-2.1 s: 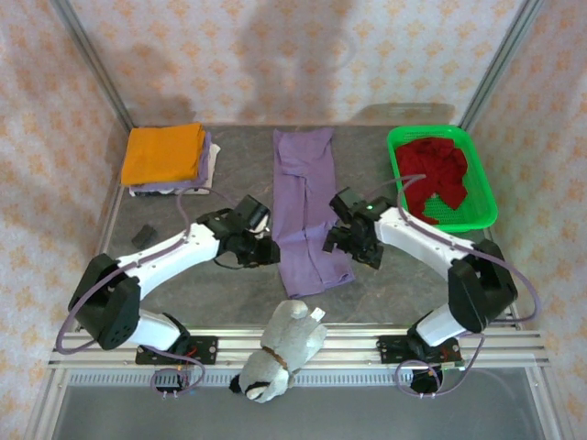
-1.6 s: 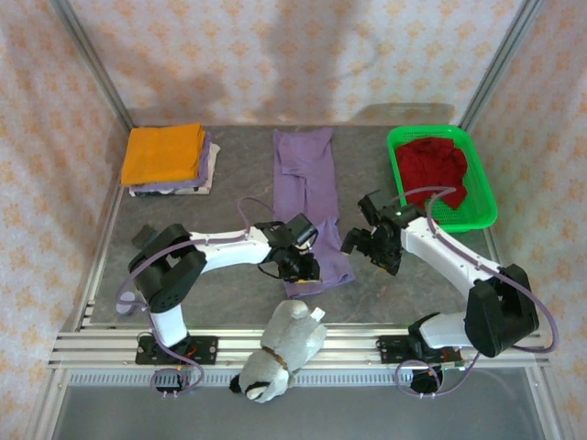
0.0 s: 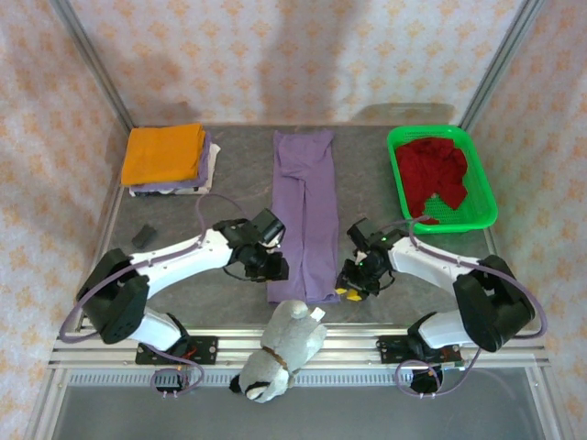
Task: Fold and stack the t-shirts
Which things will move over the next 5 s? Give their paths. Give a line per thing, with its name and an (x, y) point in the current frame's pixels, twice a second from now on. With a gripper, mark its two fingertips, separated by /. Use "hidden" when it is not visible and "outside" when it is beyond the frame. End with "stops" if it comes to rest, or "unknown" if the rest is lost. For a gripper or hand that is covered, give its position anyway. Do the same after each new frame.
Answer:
purple t-shirt with white lettering: (305, 218) (305, 218) (305, 218) (305, 218) (305, 212) (305, 201) (304, 195) (304, 191) stops
robot's left gripper: (277, 279)/(285, 278) (255, 298)/(265, 297) (260, 299)/(269, 296) (272, 298)/(275, 297) (280, 275)/(280, 274) (279, 249)/(279, 249) (278, 224)/(278, 224) (277, 206)/(277, 206) (275, 196)/(275, 196) (276, 194)/(276, 194) (261, 192)/(268, 188)
robot's right gripper: (340, 291)/(348, 295) (337, 296)/(343, 299) (336, 296)/(343, 299) (338, 297)/(340, 298) (336, 274)/(336, 274) (340, 248)/(340, 248) (334, 220)/(334, 220) (333, 204)/(333, 204) (337, 197)/(337, 197) (338, 195)/(338, 195) (339, 190)/(352, 194)

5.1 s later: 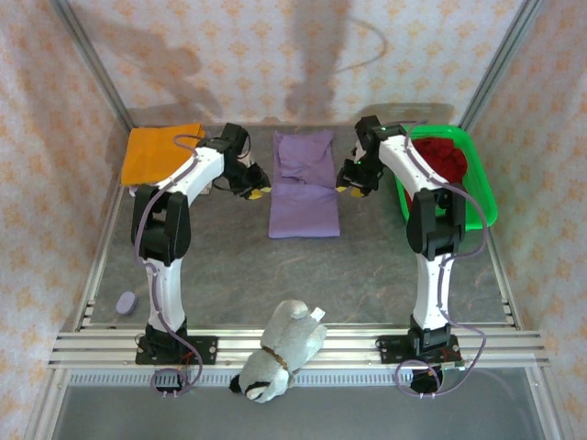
purple t-shirt with white lettering: (304, 186) (304, 186) (304, 188) (304, 189) (304, 193) (305, 203) (306, 213) (306, 215) (306, 215) (308, 223) (311, 223)
robot's left gripper: (261, 195)/(268, 190) (276, 201)/(283, 197) (277, 198)/(283, 194) (274, 224)/(282, 221) (274, 236)/(281, 233) (268, 258)/(276, 254) (264, 266)/(273, 262) (268, 268)/(275, 265) (274, 267)/(276, 265) (273, 267)/(273, 267) (273, 273)/(273, 273)
robot's right gripper: (341, 191)/(351, 194) (326, 192)/(327, 193) (327, 175)/(331, 178) (328, 207)/(333, 210) (330, 234)/(335, 237) (338, 256)/(349, 262) (340, 266)/(350, 272) (336, 269)/(346, 275) (336, 268)/(341, 272) (341, 272)/(341, 272) (349, 280)/(349, 280)

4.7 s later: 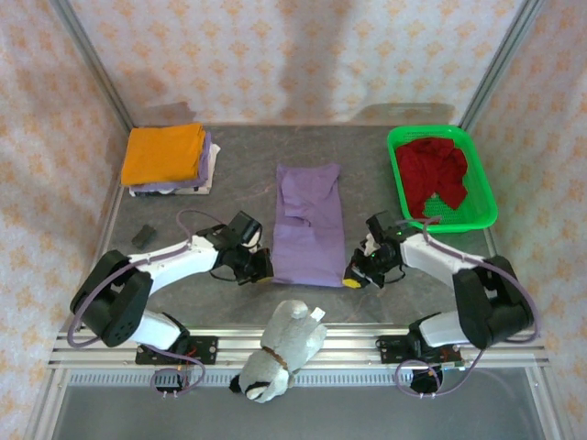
purple t-shirt with white lettering: (309, 227) (312, 221) (313, 211) (314, 202) (313, 190) (308, 178) (299, 176) (297, 176) (300, 184) (314, 224) (316, 232)
robot's left gripper: (271, 276)/(272, 276) (282, 252)/(282, 252) (282, 214)/(282, 214) (281, 192)/(281, 192) (277, 179)/(277, 179) (268, 173)/(268, 173) (244, 182)/(255, 170) (239, 164)/(256, 144) (239, 171)/(261, 154) (236, 186)/(261, 175) (265, 207)/(280, 200)
robot's right gripper: (345, 282)/(345, 282) (348, 261)/(348, 261) (347, 217)/(347, 217) (346, 186)/(346, 186) (338, 159)/(338, 159) (320, 136)/(320, 136) (290, 123)/(302, 143) (298, 137)/(317, 154) (306, 168)/(327, 184) (311, 233)/(338, 248) (344, 198)/(360, 204)

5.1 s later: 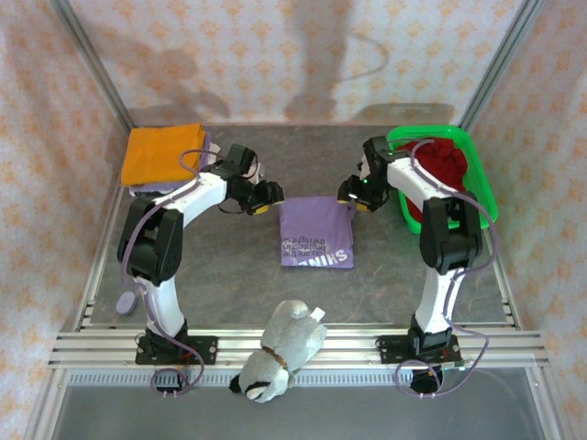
robot's left gripper: (267, 207)/(282, 200) (278, 208)/(287, 203) (286, 199)/(286, 199) (294, 186)/(294, 186) (300, 190)/(301, 190) (290, 190)/(301, 186) (291, 189)/(303, 185) (286, 201)/(298, 198) (286, 203)/(303, 203) (286, 215)/(307, 217) (287, 220)/(308, 224)
robot's right gripper: (341, 201)/(357, 207) (334, 201)/(346, 205) (344, 203)/(344, 203) (358, 209)/(358, 209) (364, 209)/(366, 209) (366, 205)/(373, 208) (354, 223)/(357, 224) (361, 219)/(367, 222) (354, 236)/(358, 239) (351, 230)/(362, 236) (356, 218)/(370, 225)

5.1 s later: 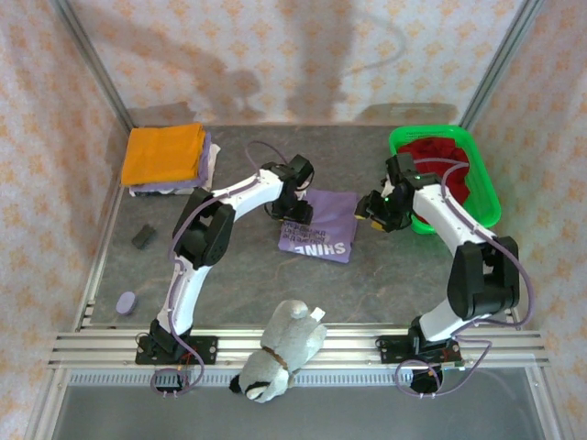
purple t-shirt with white lettering: (320, 225) (320, 225) (294, 209) (261, 176) (232, 147) (202, 138) (182, 133) (179, 133) (175, 133) (168, 130) (167, 135)
robot's left gripper: (288, 220)/(304, 224) (301, 225)/(301, 225) (275, 192)/(276, 192) (246, 159)/(247, 159) (218, 130)/(218, 130) (191, 129)/(192, 129) (174, 124)/(174, 124) (168, 125)/(168, 125) (164, 123)/(165, 123) (154, 124)/(155, 124) (154, 129)/(155, 129)
robot's right gripper: (359, 216)/(372, 224) (368, 219)/(381, 227) (365, 223)/(381, 234) (359, 209)/(381, 225) (356, 206)/(380, 225) (355, 205)/(380, 223) (353, 208)/(380, 225) (348, 209)/(376, 225) (347, 208)/(375, 224) (347, 203)/(375, 219) (344, 195)/(371, 211)

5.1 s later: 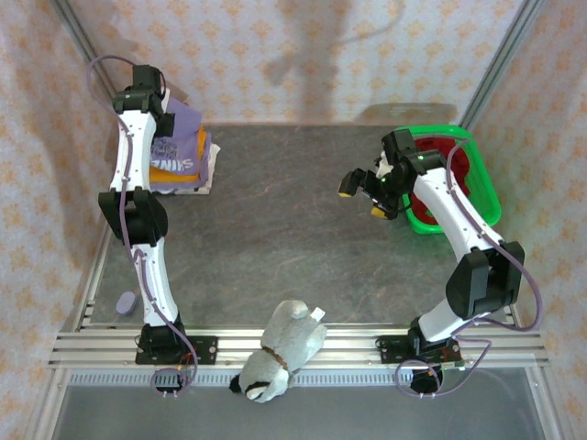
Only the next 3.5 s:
purple t-shirt with white lettering: (167, 137) (166, 138) (162, 147) stops
robot's left gripper: (154, 130)/(155, 130) (153, 130)/(153, 130) (144, 148)/(148, 149) (112, 143)/(136, 147) (110, 139)/(147, 139) (165, 171)/(199, 169) (172, 194)/(206, 192) (172, 213)/(205, 210)
robot's right gripper: (344, 195)/(371, 211) (344, 197)/(372, 214) (342, 199)/(370, 215) (340, 199)/(370, 215) (346, 192)/(375, 206) (384, 189)/(420, 195) (402, 207)/(436, 215) (409, 207)/(441, 218)

